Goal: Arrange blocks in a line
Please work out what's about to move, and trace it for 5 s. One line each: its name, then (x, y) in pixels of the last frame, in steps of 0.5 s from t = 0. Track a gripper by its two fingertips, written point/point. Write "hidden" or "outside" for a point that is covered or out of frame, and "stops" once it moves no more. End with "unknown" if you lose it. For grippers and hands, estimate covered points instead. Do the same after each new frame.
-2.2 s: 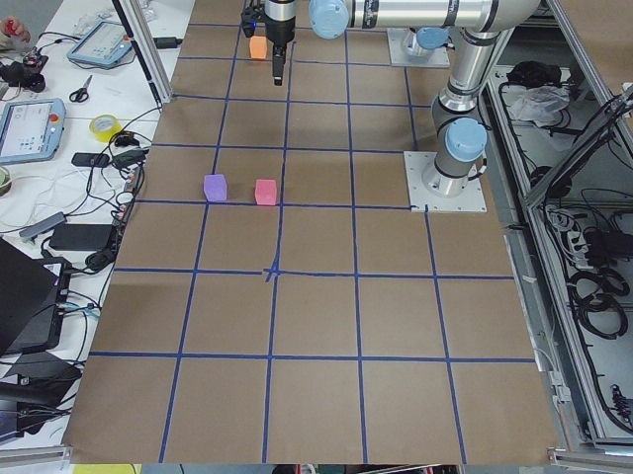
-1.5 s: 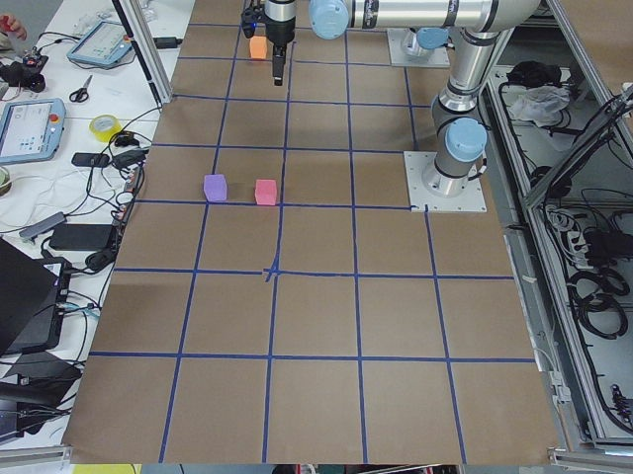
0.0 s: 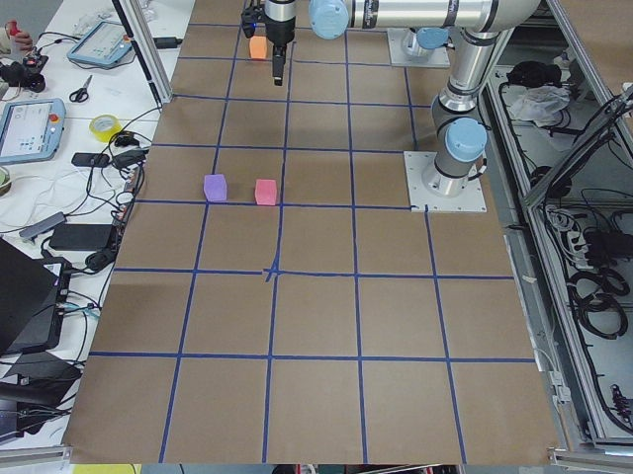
orange block: (258, 47) (258, 47) (258, 47) (258, 47) (258, 47) (258, 47) (258, 47) (258, 47) (258, 47) (258, 48) (257, 64)
robot's right gripper: outside outside outside outside outside (254, 17)/(257, 4) (254, 43)/(255, 31) (258, 53)/(259, 41) (257, 56)/(258, 45) (256, 56)/(257, 48) (252, 55)/(253, 48)

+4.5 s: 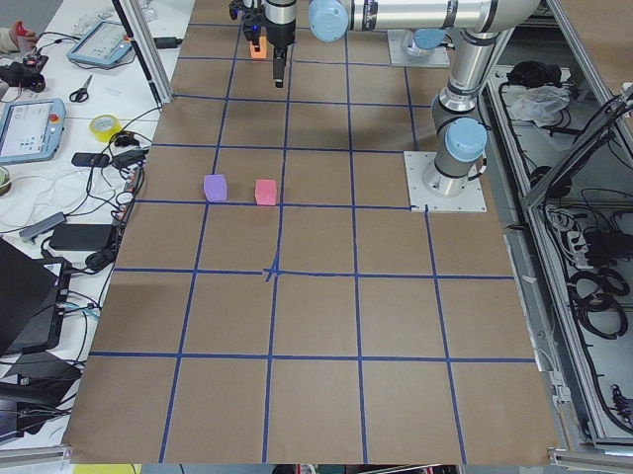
orange block: (258, 47) (257, 63) (256, 79) (254, 95) (257, 106) (258, 111) stops
robot's left gripper: (279, 88)/(281, 69) (279, 88)/(281, 69) (280, 90)/(281, 70) (281, 96)/(281, 76) (281, 106)/(279, 86) (281, 108)/(279, 88) (280, 110)/(279, 90) (276, 112)/(276, 91) (266, 102)/(265, 83) (252, 100)/(253, 82) (246, 100)/(247, 82)
robot's right gripper: (256, 56)/(257, 48) (253, 55)/(254, 48) (249, 72)/(251, 64) (252, 102)/(255, 93) (255, 116)/(258, 107) (254, 117)/(258, 103) (252, 99)/(256, 85) (265, 40)/(270, 27) outside outside outside

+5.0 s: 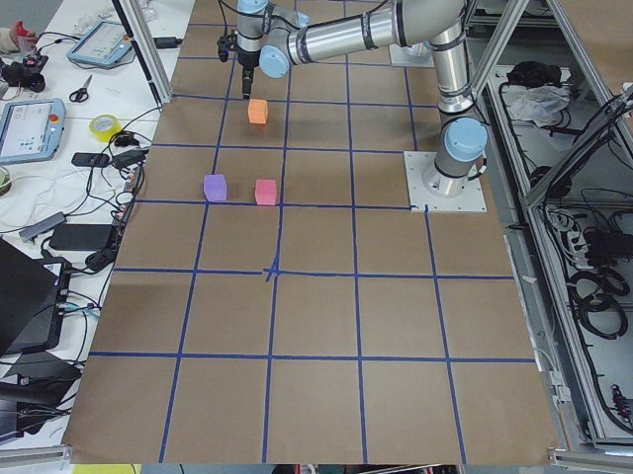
orange block: (258, 111) (258, 111) (258, 111) (254, 113) (246, 117) (242, 129) (240, 149) (239, 169) (239, 180) (240, 182) (240, 185)
robot's left gripper: (246, 100)/(247, 83) (247, 108)/(247, 90) (253, 119)/(252, 102) (253, 121)/(254, 110) (246, 122)/(248, 112) (231, 143)/(233, 133) (226, 170)/(228, 158) (229, 186)/(231, 173) (235, 192)/(237, 178) stops

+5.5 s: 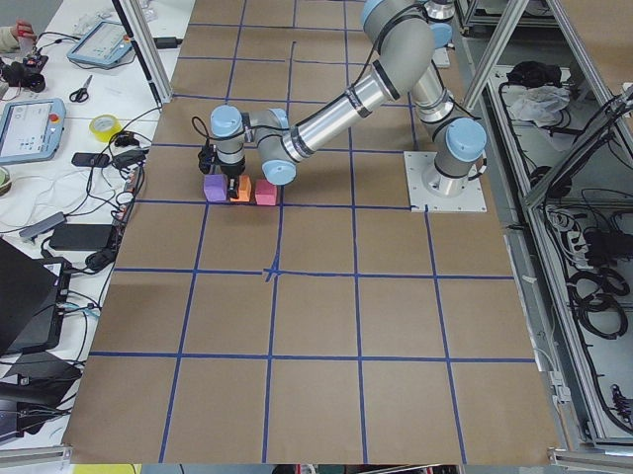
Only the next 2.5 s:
robot's left gripper: (235, 199)/(237, 186) (236, 199)/(237, 186) (233, 201)/(234, 180) (238, 180)/(239, 158) (251, 130)/(256, 111) (268, 95)/(274, 77)

